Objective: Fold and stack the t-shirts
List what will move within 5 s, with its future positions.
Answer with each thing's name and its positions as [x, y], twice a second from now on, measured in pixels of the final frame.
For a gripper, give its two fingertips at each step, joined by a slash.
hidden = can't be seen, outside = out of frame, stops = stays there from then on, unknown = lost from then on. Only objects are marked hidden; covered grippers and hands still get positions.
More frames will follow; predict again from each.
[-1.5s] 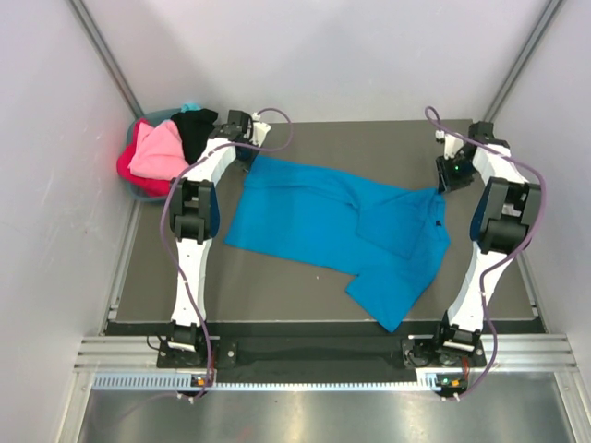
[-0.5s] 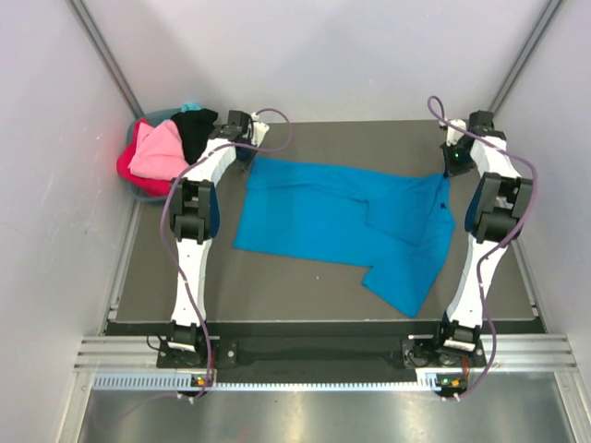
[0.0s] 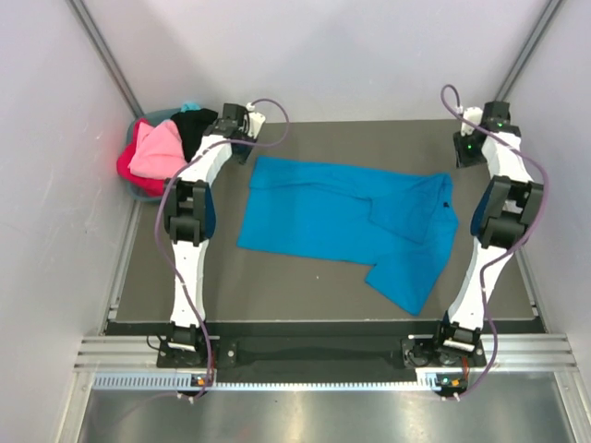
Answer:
robot's left gripper: [236, 158]/[243, 161] [252, 169]/[259, 173] [259, 199]/[264, 203] [258, 199]/[264, 202] [257, 199]/[263, 202] [257, 199]/[263, 202] [257, 199]/[263, 202] [257, 198]/[263, 202] [256, 198]/[262, 201] [255, 188]/[263, 192] [243, 154]/[255, 157]
robot's right gripper: [459, 167]/[466, 166] [430, 203]/[436, 199] [418, 240]/[423, 233] [419, 242]/[424, 235] [417, 244]/[420, 239] [420, 242]/[420, 241] [422, 239]/[422, 239] [424, 238]/[424, 238] [426, 238]/[426, 238] [427, 222]/[434, 215] [430, 192]/[439, 189]

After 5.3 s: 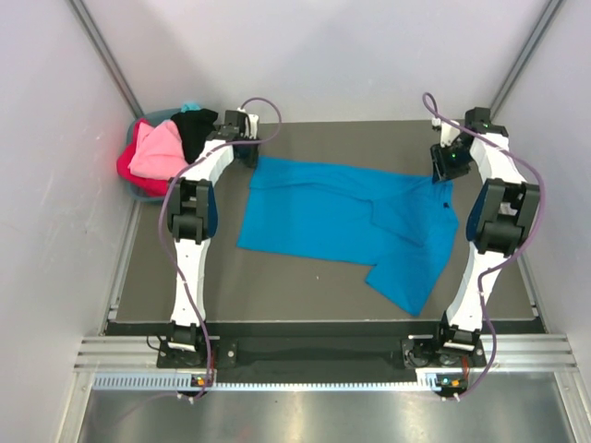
blue t-shirt: [358, 221] [358, 221] [358, 221] [358, 221] [360, 219] [366, 208] [368, 202] stops
robot's left gripper: [244, 165]/[255, 167] [243, 160]/[253, 162] [244, 159]/[259, 160] [251, 160]/[264, 161] [259, 162]/[259, 162] [259, 155]/[259, 155] [249, 141]/[256, 142] [244, 135]/[252, 137] [251, 199]/[267, 202] stops
robot's right gripper: [434, 183]/[444, 181] [437, 182]/[446, 180] [441, 180]/[451, 179] [441, 183]/[452, 181] [445, 181]/[445, 181] [446, 166]/[446, 166] [441, 157]/[456, 155] [458, 154]/[474, 146] [423, 272]/[425, 261] [433, 297]/[432, 284] [434, 288]/[434, 280]

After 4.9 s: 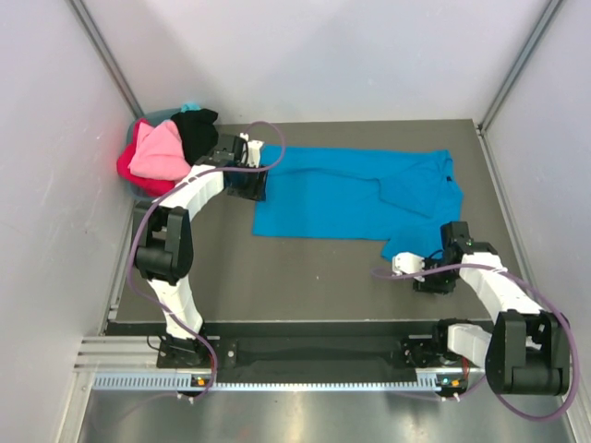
blue t-shirt: [368, 199] [367, 198] [365, 197] [365, 197] [365, 197] [364, 193] [362, 189] [361, 181] [360, 177] stops
robot's left gripper: [249, 196]/[265, 200] [243, 216]/[257, 216] [244, 241]/[256, 234] [250, 231]/[258, 226] [254, 231]/[259, 229] [254, 230]/[254, 230] [252, 197]/[252, 197] [259, 177]/[259, 177] [258, 166]/[258, 166] [250, 163]/[257, 162] [257, 164]/[266, 163]
robot's right gripper: [433, 291]/[433, 280] [439, 271]/[439, 271] [441, 254]/[441, 254] [441, 254]/[441, 254] [439, 254]/[439, 253] [439, 252]/[439, 252] [448, 214]/[448, 213] [455, 167]/[455, 167] [448, 145]/[448, 145] [439, 138]/[440, 137] [443, 143]/[452, 137]

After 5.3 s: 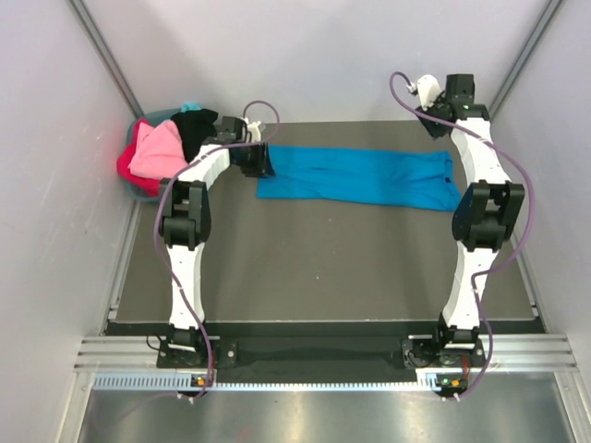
robot's left gripper: [268, 177]/[275, 176] [268, 183]/[275, 183] [268, 183]/[275, 183] [270, 185]/[276, 185] [271, 185]/[278, 185] [272, 185]/[279, 185] [271, 185]/[279, 186] [258, 189]/[267, 200] [266, 193]/[271, 205] [261, 195]/[264, 202] [260, 208]/[260, 208]
robot's right gripper: [428, 133]/[436, 126] [402, 158]/[408, 154] [399, 159]/[404, 155] [400, 162]/[405, 158] [402, 161]/[402, 161] [398, 147]/[398, 147] [391, 148]/[399, 142] [405, 142]/[418, 137] [404, 169]/[417, 164] [413, 167]/[426, 163] [431, 157]/[444, 155]

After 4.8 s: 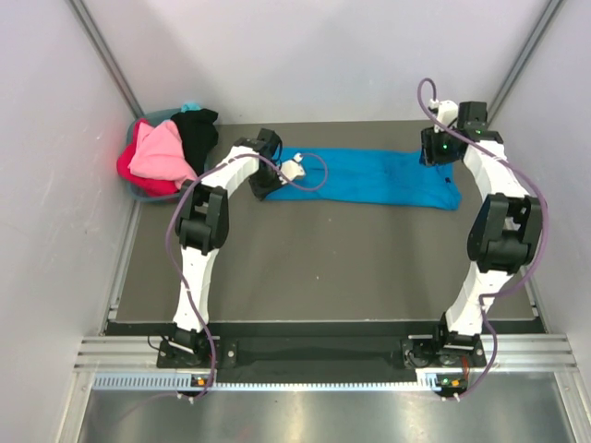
blue t-shirt: [360, 176] [347, 194] [336, 209] [337, 212] [341, 215] [346, 217] [351, 220] stops
robot's left gripper: [262, 201]/[262, 201] [253, 252]/[253, 252] [268, 278]/[268, 278] [272, 283]/[272, 283] [298, 286]/[298, 286] [334, 293]/[334, 293] [355, 301]/[355, 301] [362, 264]/[364, 276] [285, 204]/[296, 206] [275, 253]/[284, 250] [278, 265]/[287, 262]
robot's right gripper: [422, 162]/[435, 159] [432, 166]/[445, 165] [425, 172]/[436, 171] [417, 173]/[421, 172] [416, 161]/[416, 160] [395, 140]/[396, 140] [384, 131]/[385, 130] [389, 128]/[403, 126] [395, 174]/[408, 179] [362, 273]/[372, 280] [356, 297]/[368, 303]

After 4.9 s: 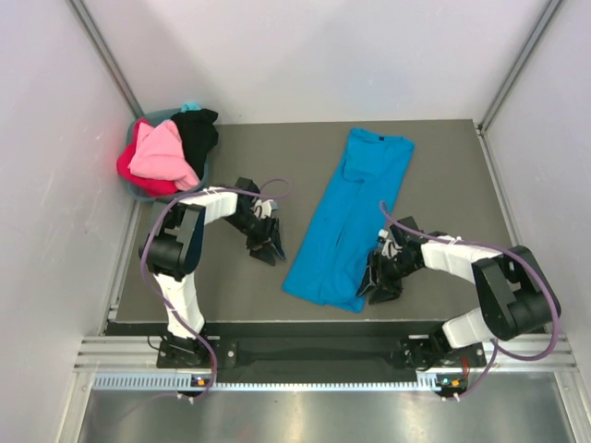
blue t-shirt: [350, 221] [350, 221] [350, 221] [350, 220] [357, 204] [363, 191] [364, 187] stops
robot's left gripper: [277, 264]/[286, 260] [289, 278]/[297, 275] [291, 281]/[297, 279] [293, 279]/[293, 279] [302, 233]/[302, 233] [316, 197]/[316, 197] [323, 184]/[323, 184] [326, 180]/[326, 180] [320, 170]/[331, 172] [284, 200]/[298, 196] [298, 212]/[310, 206]
robot's right gripper: [357, 296]/[369, 302] [355, 300]/[366, 305] [354, 301]/[363, 306] [358, 301]/[358, 301] [359, 268]/[360, 268] [378, 240]/[378, 240] [385, 215]/[385, 215] [388, 210]/[388, 210] [387, 207]/[397, 210] [383, 238]/[394, 248] [371, 240]/[381, 251]

